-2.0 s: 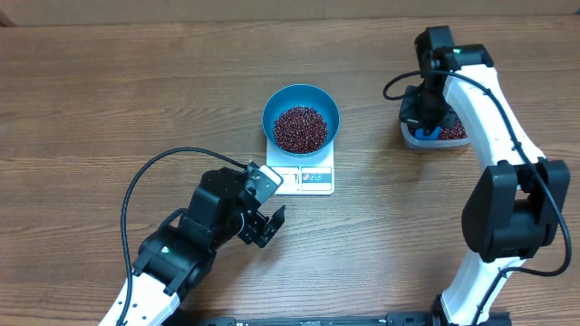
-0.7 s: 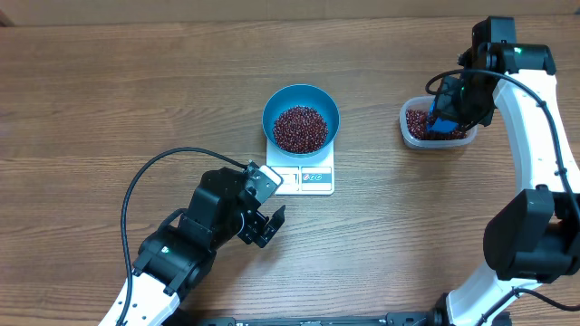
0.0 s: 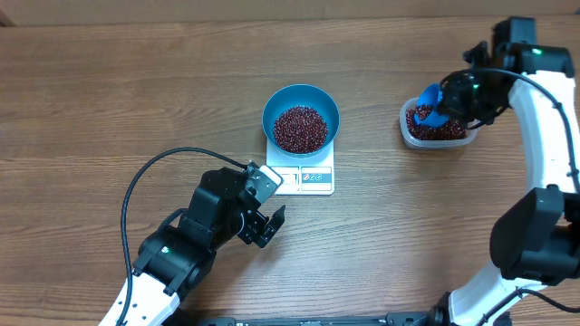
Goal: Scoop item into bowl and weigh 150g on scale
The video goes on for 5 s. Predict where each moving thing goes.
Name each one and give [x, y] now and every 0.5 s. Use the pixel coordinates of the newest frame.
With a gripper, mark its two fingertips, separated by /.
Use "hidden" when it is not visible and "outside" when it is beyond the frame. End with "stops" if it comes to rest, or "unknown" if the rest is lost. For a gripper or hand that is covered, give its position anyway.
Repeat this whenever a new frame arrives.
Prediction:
blue plastic scoop: [436, 106] [428, 102] [401, 91] [353, 81] [330, 85] hidden hidden hidden hidden hidden hidden
robot's right gripper: [441, 110]/[442, 110] [449, 111]/[449, 111] [407, 103]/[407, 103] [357, 91]/[357, 91] [337, 100]/[337, 100] stops

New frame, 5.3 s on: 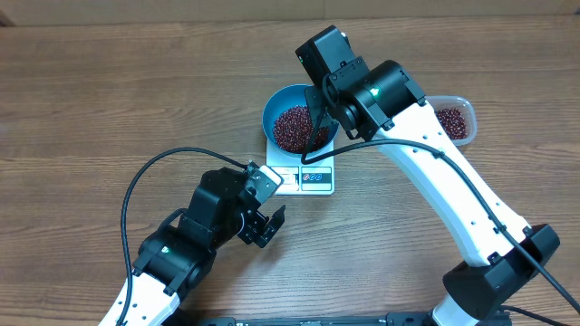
robot's right gripper: [334, 100]/[334, 100] [334, 100]/[334, 100] [334, 100]/[334, 100] [334, 100]/[334, 100] [381, 82]/[381, 82] [429, 99]/[429, 99] [422, 119]/[422, 119] [425, 116]/[425, 116] [426, 122]/[426, 122] [412, 127]/[412, 127] [431, 129]/[431, 129]

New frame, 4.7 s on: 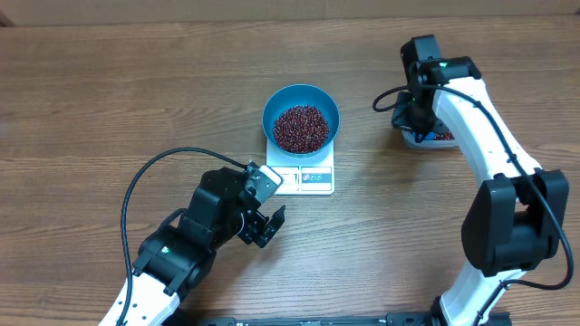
blue plastic scoop: [426, 131] [436, 130] [432, 126] [428, 120] [427, 112] [426, 103] [425, 94] [378, 93] [348, 91] [343, 88] [340, 88]
robot's right gripper: [417, 127]/[417, 127] [435, 128]/[435, 128] [432, 121]/[432, 121] [427, 121]/[427, 121] [437, 120]/[437, 120] [440, 119]/[440, 119] [442, 105]/[442, 105] [382, 108]/[382, 108] [357, 105]/[357, 105] [353, 103]/[354, 103] [346, 107]/[346, 107]

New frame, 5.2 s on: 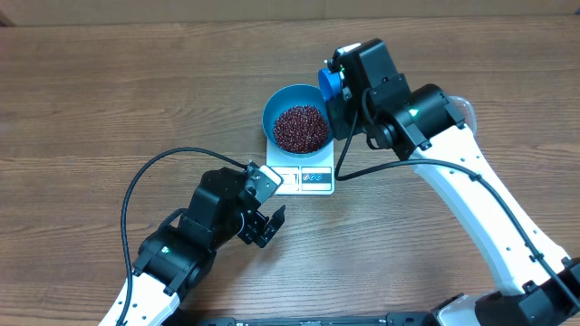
robot's right gripper: [343, 108]/[343, 108] [343, 107]/[343, 107] [343, 107]/[343, 107] [344, 107]/[344, 107] [340, 109]/[340, 109] [343, 107]/[343, 107] [343, 107]/[343, 107] [336, 112]/[336, 112] [333, 113]/[333, 113] [331, 110]/[331, 110] [351, 99]/[351, 99]

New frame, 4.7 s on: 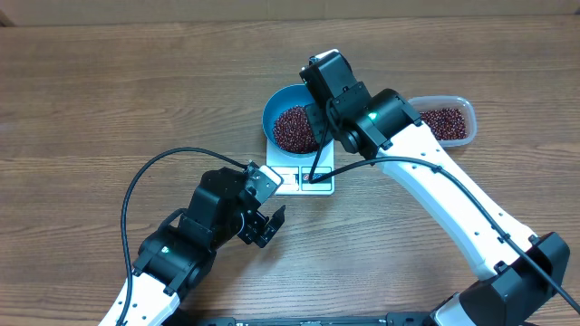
blue plastic scoop: hidden hidden hidden [426, 109] [413, 122] [392, 145] [372, 168] [380, 142] [375, 139] stops
robot's right gripper: [333, 108]/[333, 108] [373, 95]/[373, 95] [428, 107]/[428, 107] [427, 108]/[427, 108] [433, 107]/[433, 107] [437, 99]/[443, 109] [445, 104]/[445, 104] [438, 107]/[438, 107] [420, 112]/[434, 119] [400, 134]/[430, 143] [384, 152]/[418, 154]

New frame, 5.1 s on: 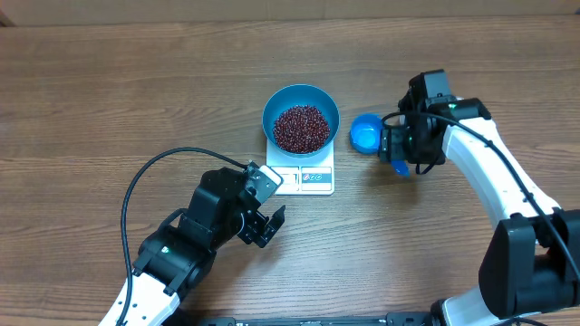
robot's right gripper: [383, 154]/[416, 155] [381, 158]/[414, 155] [381, 158]/[413, 154] [379, 162]/[411, 158] [382, 161]/[408, 158] [382, 163]/[408, 160] [380, 165]/[406, 159] [380, 166]/[405, 159] [386, 165]/[400, 161] [387, 170]/[400, 169] [386, 172]/[394, 172]

